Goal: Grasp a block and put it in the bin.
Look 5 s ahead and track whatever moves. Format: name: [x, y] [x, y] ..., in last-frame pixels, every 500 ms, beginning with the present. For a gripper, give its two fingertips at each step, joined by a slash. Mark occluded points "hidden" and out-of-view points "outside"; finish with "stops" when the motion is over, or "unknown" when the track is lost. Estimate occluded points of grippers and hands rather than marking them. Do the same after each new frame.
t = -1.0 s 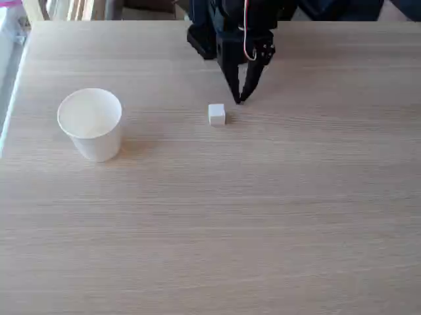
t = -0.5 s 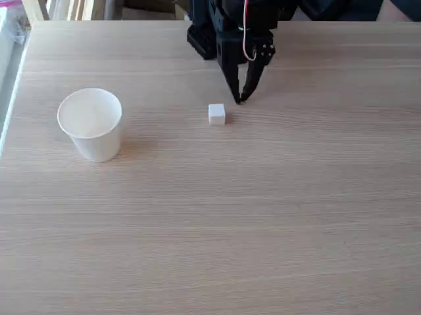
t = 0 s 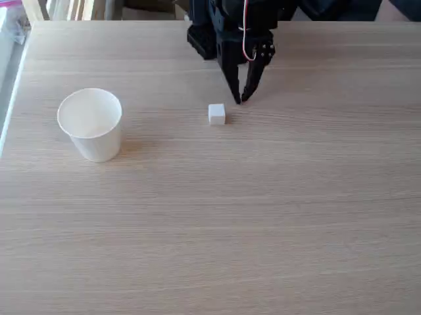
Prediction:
gripper: [239, 102]/[240, 102] [239, 102]/[242, 102] [231, 111]/[253, 108] [237, 111]/[260, 107] [235, 123]/[259, 120] [211, 125]/[237, 125] [201, 123]/[227, 124] [201, 120]/[227, 120] [201, 116]/[228, 116] [199, 114]/[226, 114] [201, 113]/[225, 113]

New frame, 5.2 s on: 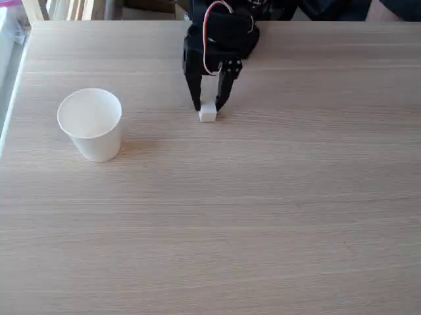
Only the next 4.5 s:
small white cube: [208, 112] [191, 116] [125, 109] [92, 107] [95, 128] [97, 134] stops
gripper: [201, 112]/[213, 112] [188, 118]/[198, 119] [120, 107]/[133, 113] [83, 99]/[96, 107] [74, 100]/[98, 113] [163, 118]/[163, 118] [226, 101]/[226, 101] [227, 102]/[227, 102] stops

